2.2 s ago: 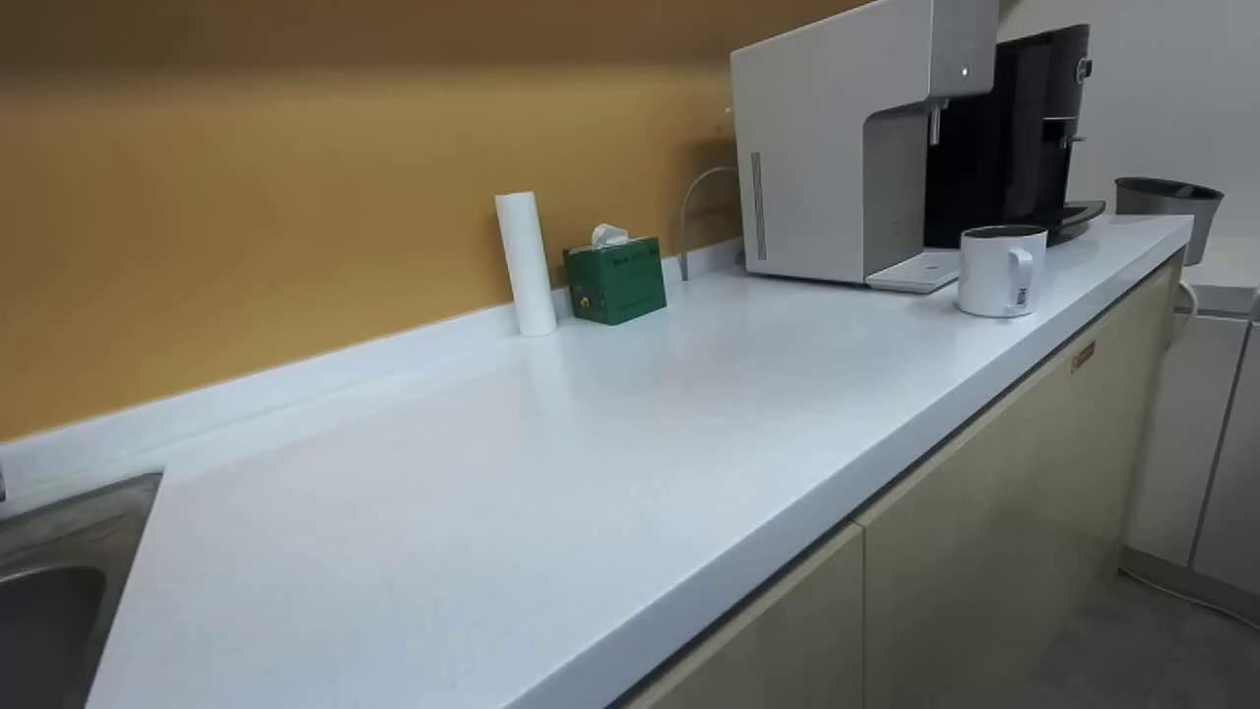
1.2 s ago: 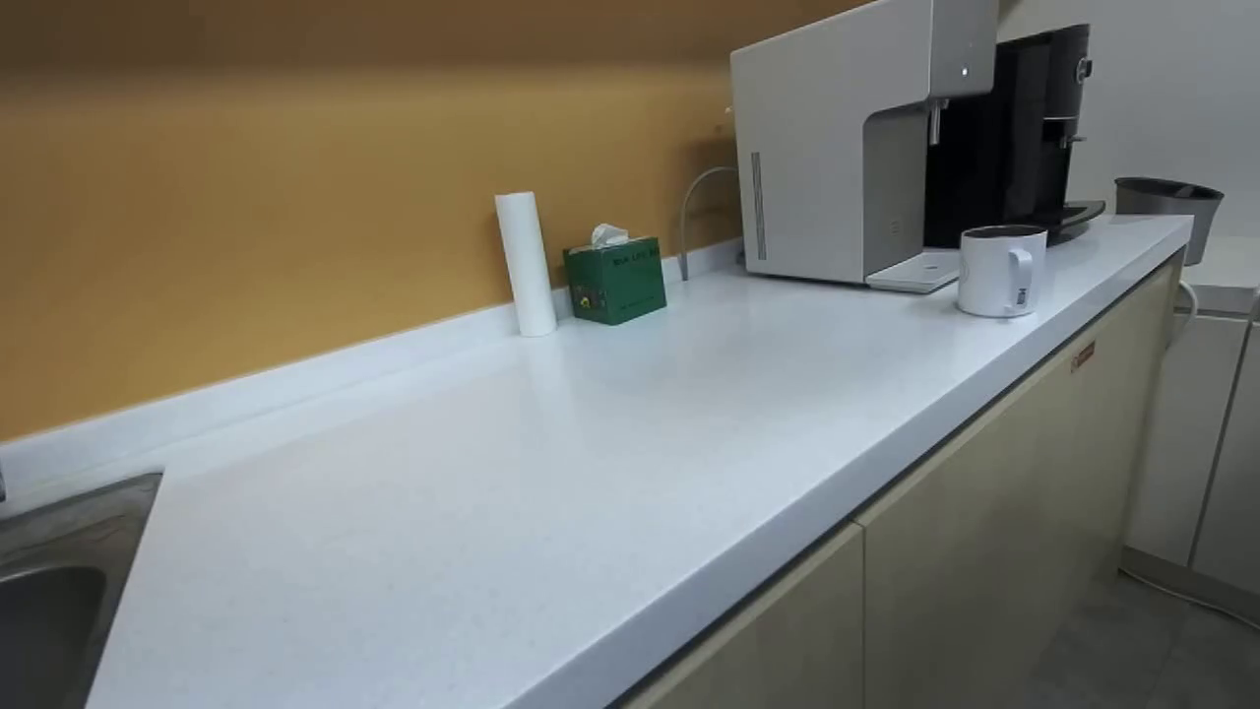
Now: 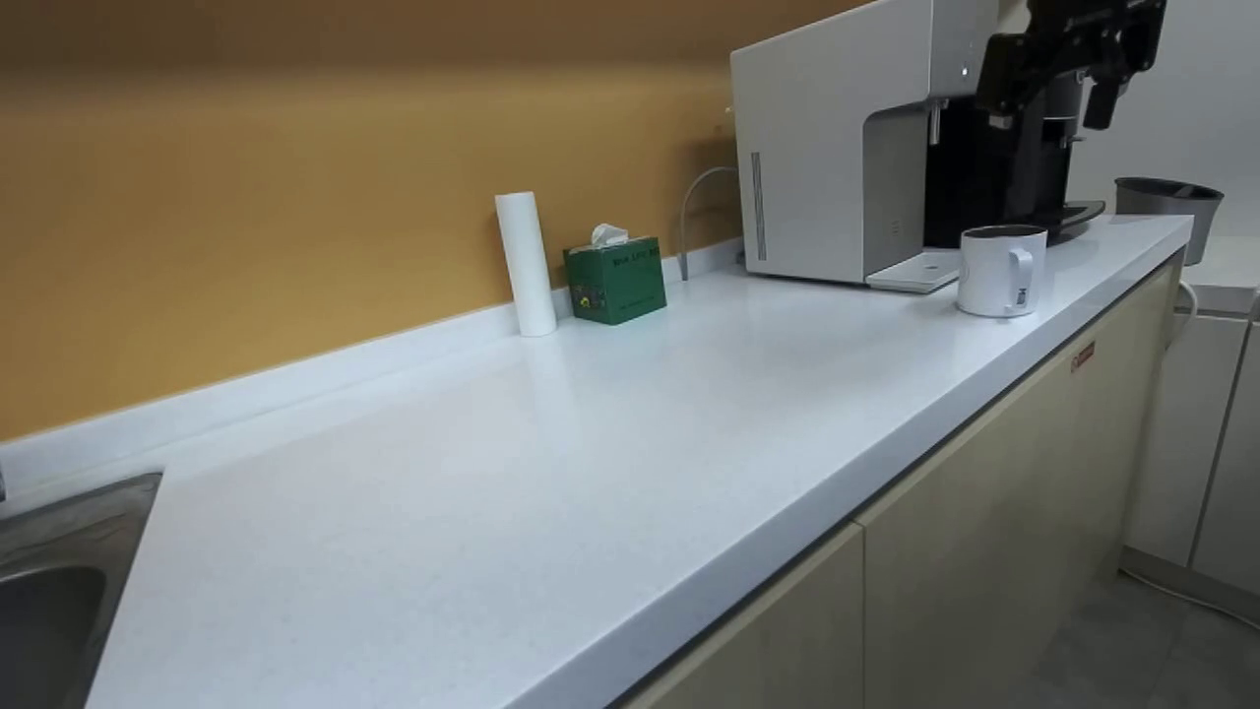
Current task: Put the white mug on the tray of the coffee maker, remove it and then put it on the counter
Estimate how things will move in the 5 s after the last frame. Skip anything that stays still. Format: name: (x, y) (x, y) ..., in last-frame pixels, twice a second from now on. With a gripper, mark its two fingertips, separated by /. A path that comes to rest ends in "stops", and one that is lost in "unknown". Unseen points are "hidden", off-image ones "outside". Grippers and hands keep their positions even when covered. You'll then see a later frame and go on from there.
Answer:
white mug: (1002, 270) (1002, 270) (1002, 270) (1002, 270) (1002, 270) (1003, 267) (1004, 264) (992, 236) (967, 210) (950, 213) (944, 221)
gripper: (1091, 124)/(1008, 150) (1073, 131)/(983, 151) (1103, 157)/(1006, 179) (1088, 222)/(990, 235) (1065, 250)/(970, 254) (1052, 250)/(993, 252) (1030, 255)/(1013, 255) (1012, 219)/(996, 221) (985, 188)/(971, 191) (966, 194)/(952, 196) (963, 202)/(949, 204)

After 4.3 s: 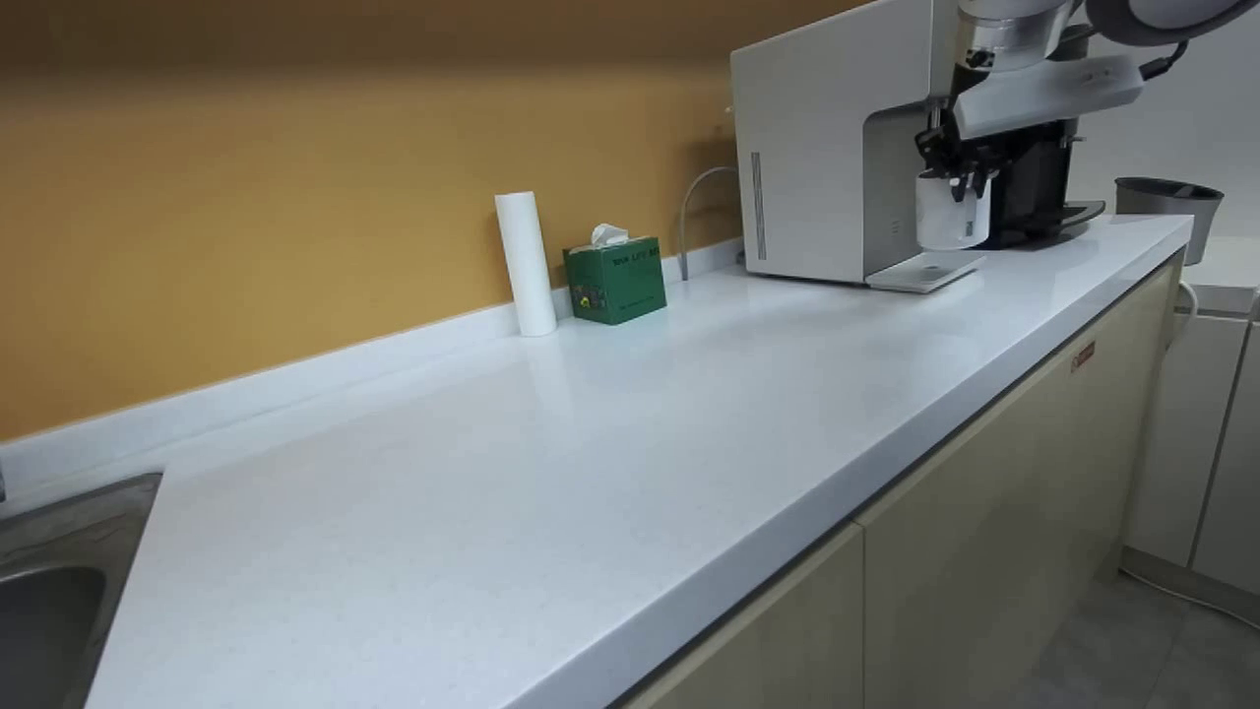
white mug: (953, 209) (947, 217) (941, 225) (936, 231) stops
gripper: (973, 191)/(959, 194) (962, 197)/(949, 200) (960, 207)/(947, 209) (952, 214)/(939, 215) (949, 219)/(936, 221) (957, 213)/(923, 218) (975, 197)/(907, 208) (997, 162)/(922, 180) (1014, 177)/(939, 192) (1021, 174)/(948, 186) (1005, 199)/(935, 209)

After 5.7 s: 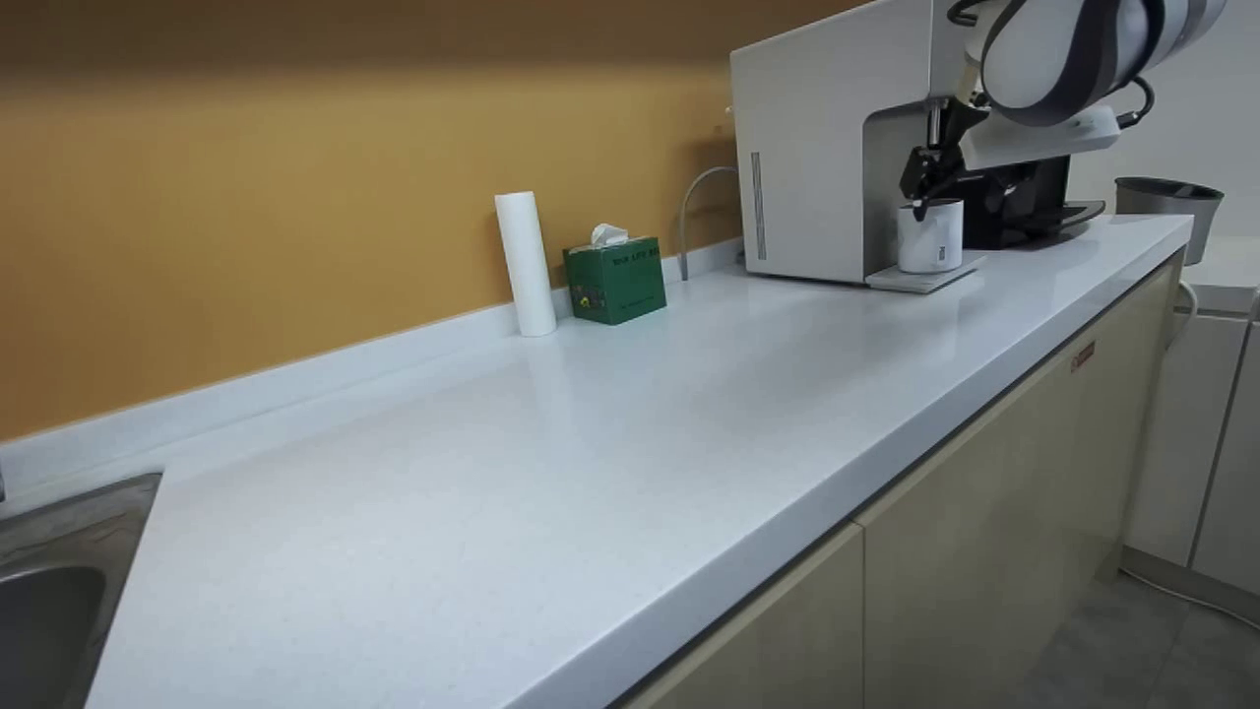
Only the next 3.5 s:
white mug: (929, 236) (929, 236) (932, 235) (938, 234) (939, 240) (910, 270) (908, 278) (908, 284)
gripper: (990, 204)/(922, 215) (965, 216)/(926, 224) (949, 221)/(937, 223) (967, 207)/(955, 210) (968, 222)/(954, 225) (942, 253)/(929, 255) (941, 264)/(927, 267) (946, 261)/(922, 264)

